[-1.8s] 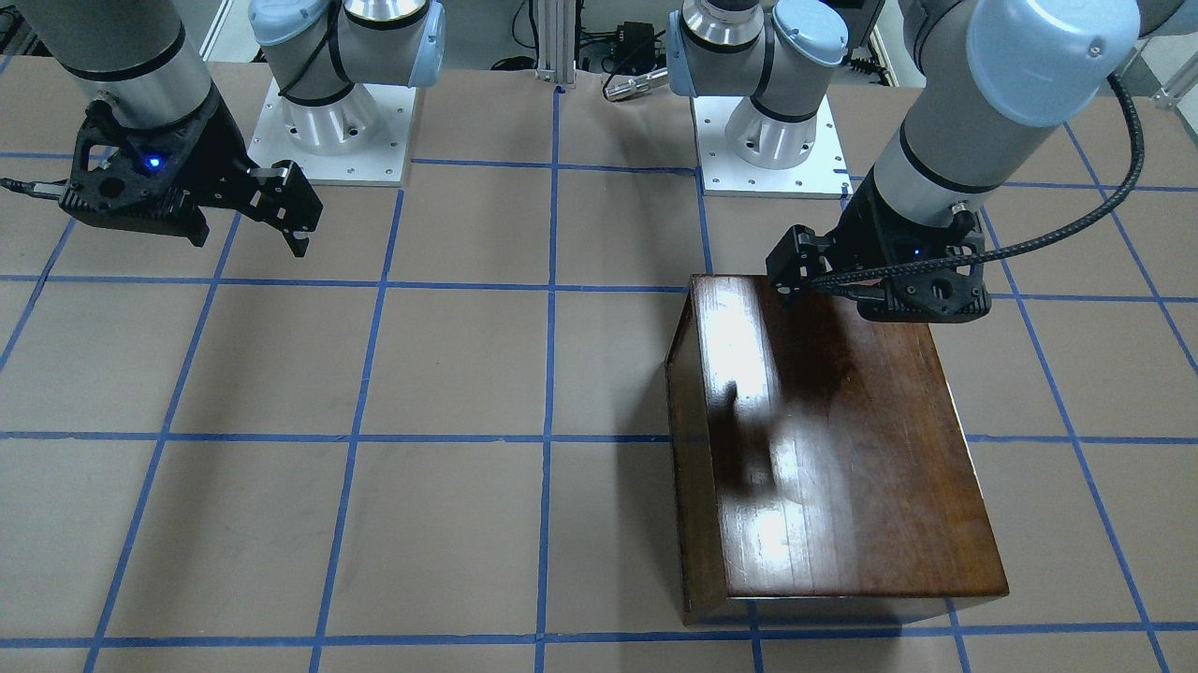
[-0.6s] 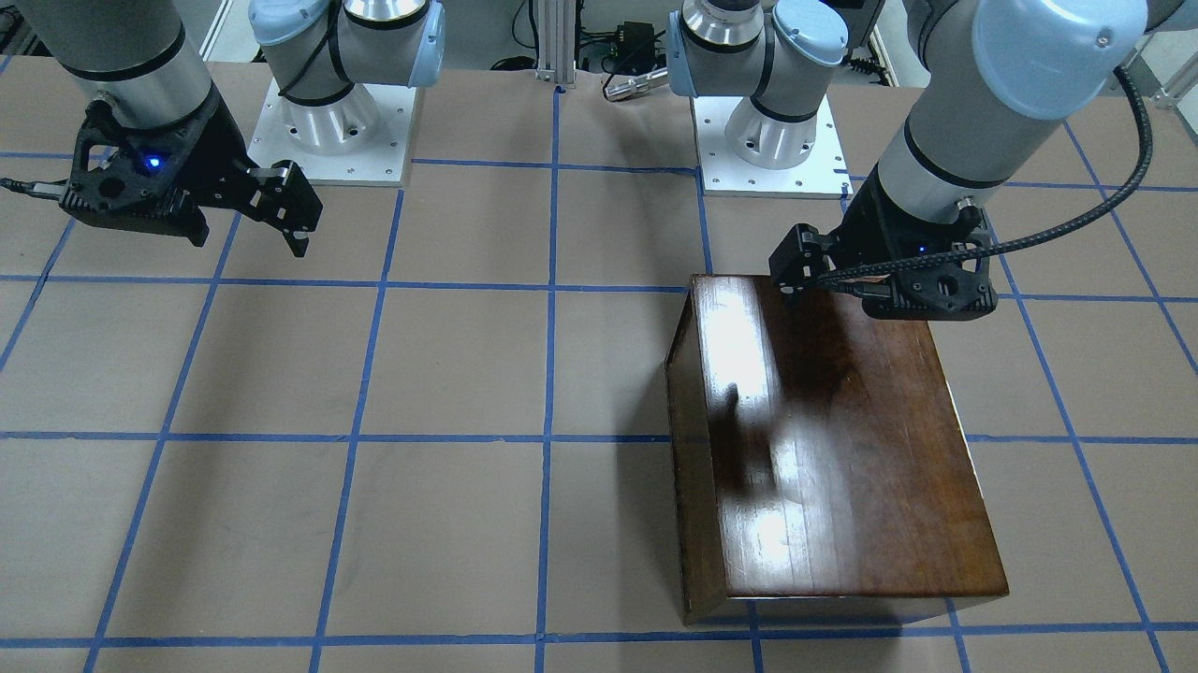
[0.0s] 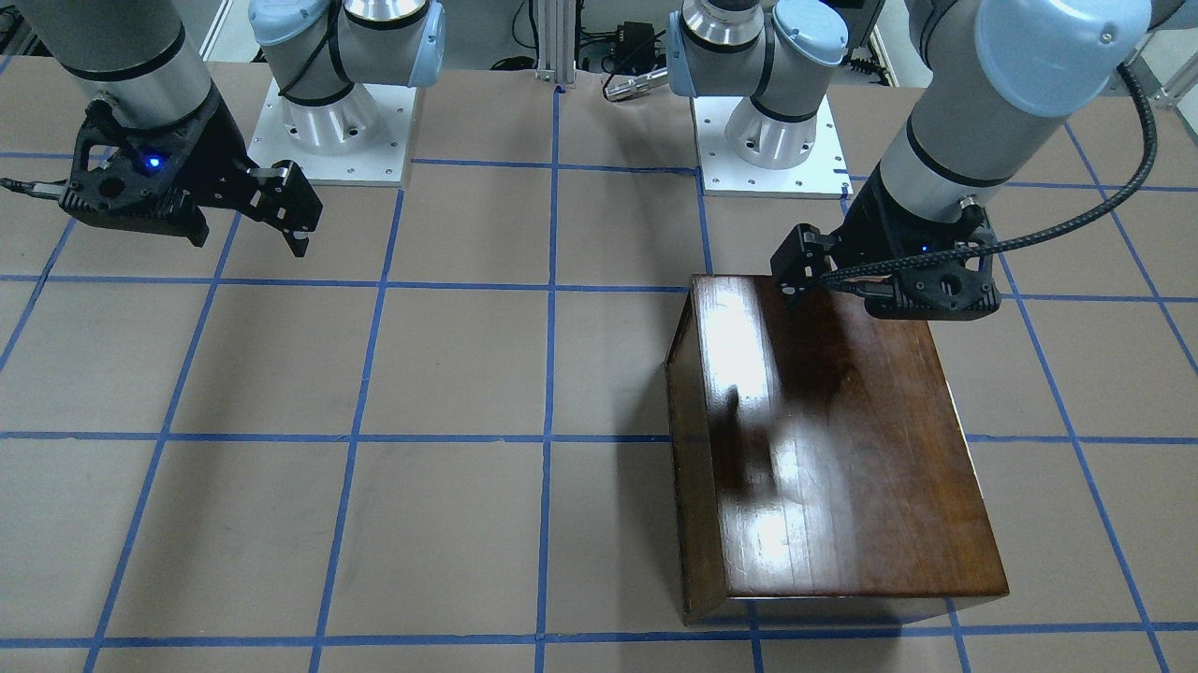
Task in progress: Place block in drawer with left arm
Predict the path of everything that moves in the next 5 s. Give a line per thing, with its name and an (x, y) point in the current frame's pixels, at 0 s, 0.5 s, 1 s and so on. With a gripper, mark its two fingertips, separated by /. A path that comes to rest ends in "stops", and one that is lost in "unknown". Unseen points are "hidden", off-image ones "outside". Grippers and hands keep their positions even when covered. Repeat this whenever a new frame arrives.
robot's left gripper: (876, 303)/(789, 302) (877, 305)/(790, 304) (908, 311)/(821, 312) (997, 324)/(914, 323) (1073, 359)/(996, 350) (1104, 402)/(1030, 384) (1078, 429)/(1012, 407) (1042, 435)/(983, 415) (1015, 436)/(961, 416) (1002, 440)/(951, 419) (996, 445)/(946, 427)

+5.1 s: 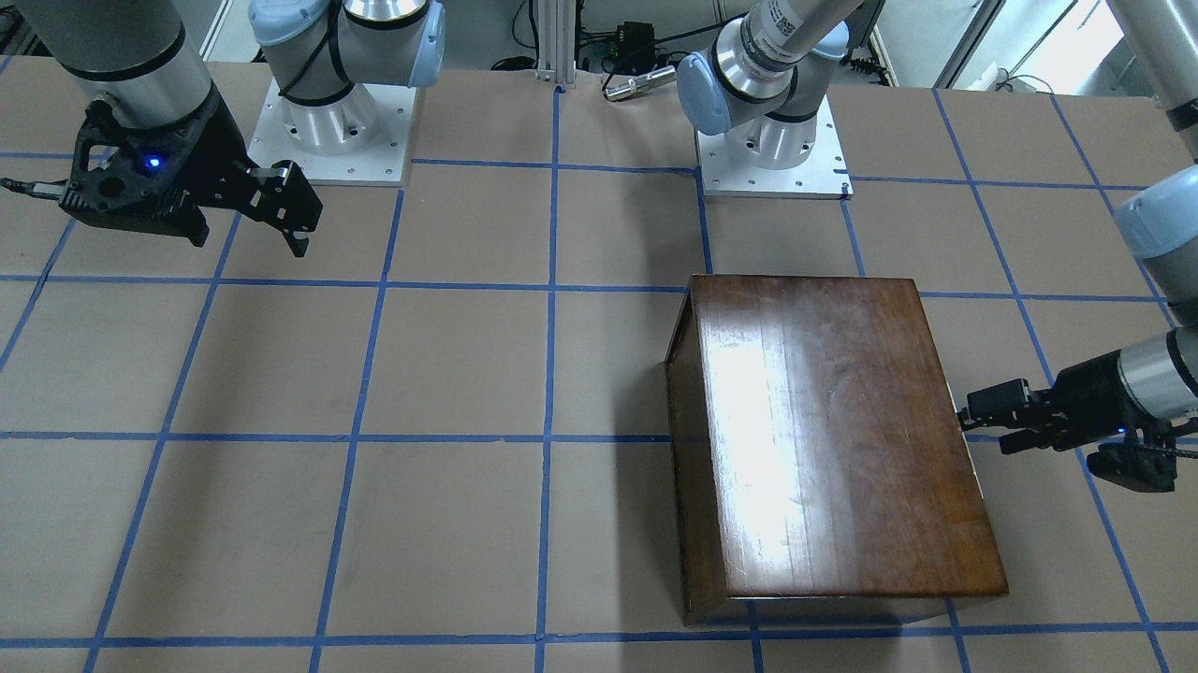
wooden drawer with white handle: (846, 445) (847, 445) (847, 445) (849, 445) (854, 445) (860, 445) (869, 445) (878, 445) (887, 445) (896, 445) (904, 445)
robot's left gripper: (995, 445)/(946, 428) (993, 444)/(944, 430) (990, 444)/(942, 431) (991, 448)/(942, 435) (1005, 457)/(954, 444) (1011, 459)/(959, 445) (1018, 459)/(964, 445) (1037, 463)/(981, 449) (1047, 467)/(989, 453) (1059, 468)/(999, 453) (1071, 472)/(1009, 456)

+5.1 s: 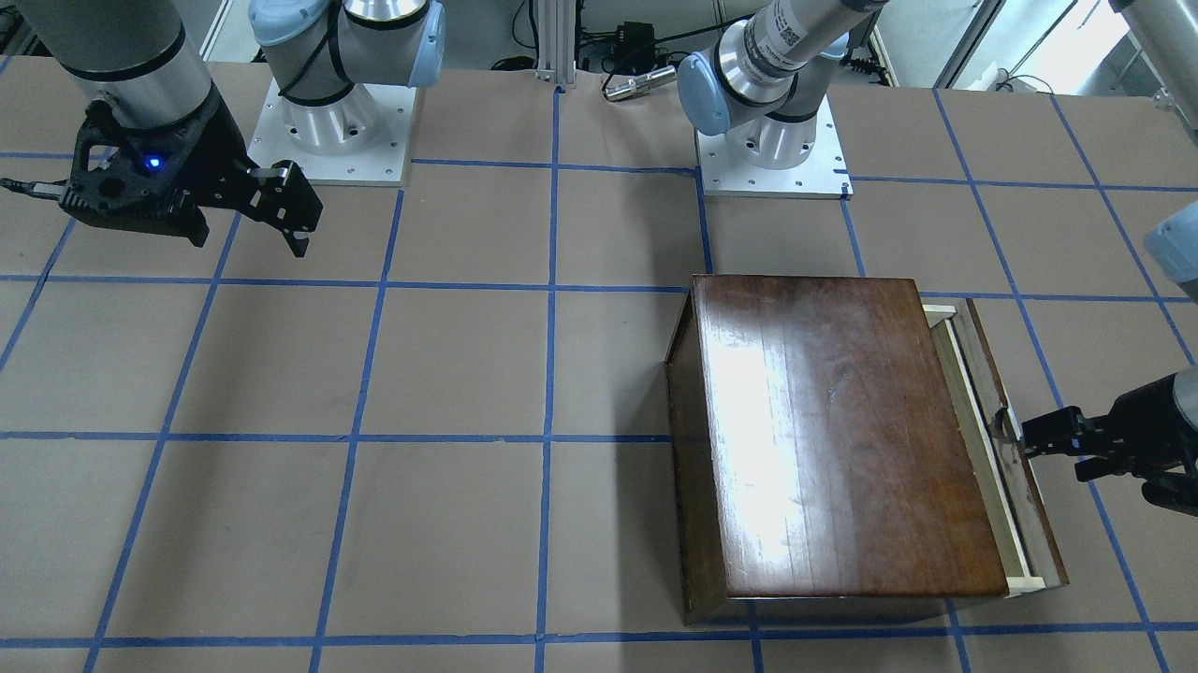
wooden drawer with white handle: (906, 445) (919, 446) (931, 447) (936, 447) (945, 448) (955, 449) (956, 449) (958, 449) (963, 449) (971, 449) (973, 449)
robot's left gripper: (1073, 473)/(1011, 456) (1087, 478)/(1022, 459) (1105, 481)/(1039, 461) (1116, 486)/(1048, 464) (1132, 490)/(1064, 467) (1138, 491)/(1070, 468) (1140, 490)/(1071, 467) (1137, 489)/(1069, 465) (1143, 489)/(1074, 466) (1149, 489)/(1079, 467) (1180, 472)/(1108, 454)

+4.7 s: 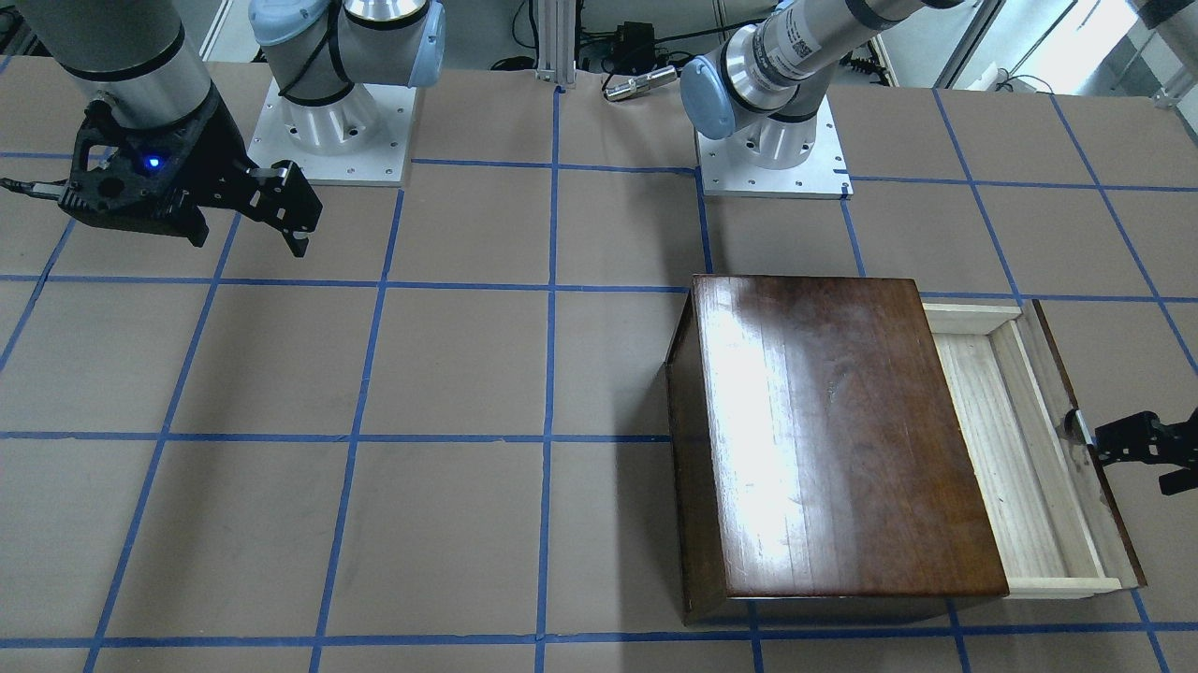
robot's left gripper: (1156, 486)/(1085, 464) (1194, 467)/(1122, 450) outside outside outside outside outside outside outside outside outside

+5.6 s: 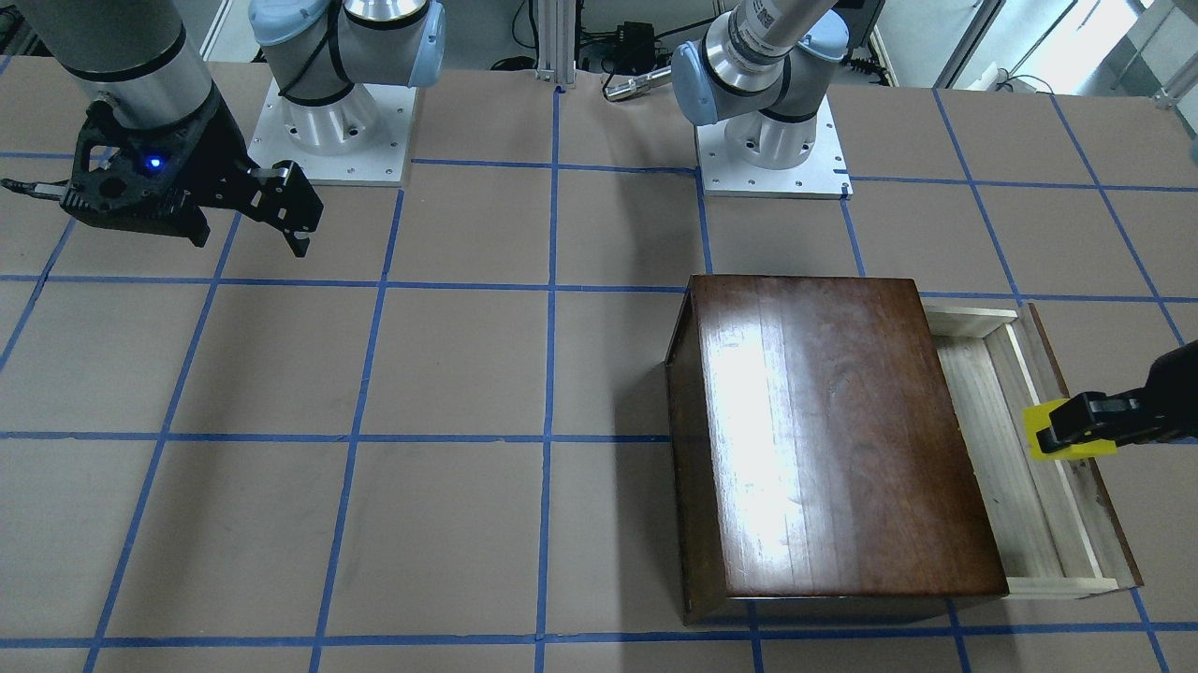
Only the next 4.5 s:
yellow block: (1067, 430) (1042, 441) (1018, 452) (1009, 458) stops
robot's left gripper: (1093, 443)/(1049, 442) (1046, 449)/(1003, 445) (1027, 467)/(986, 464) (1054, 462)/(980, 456) (1062, 439)/(982, 438) (1024, 388)/(935, 390) (934, 344)/(841, 347) (874, 317)/(785, 318) (858, 293)/(772, 295) (857, 289)/(771, 291)

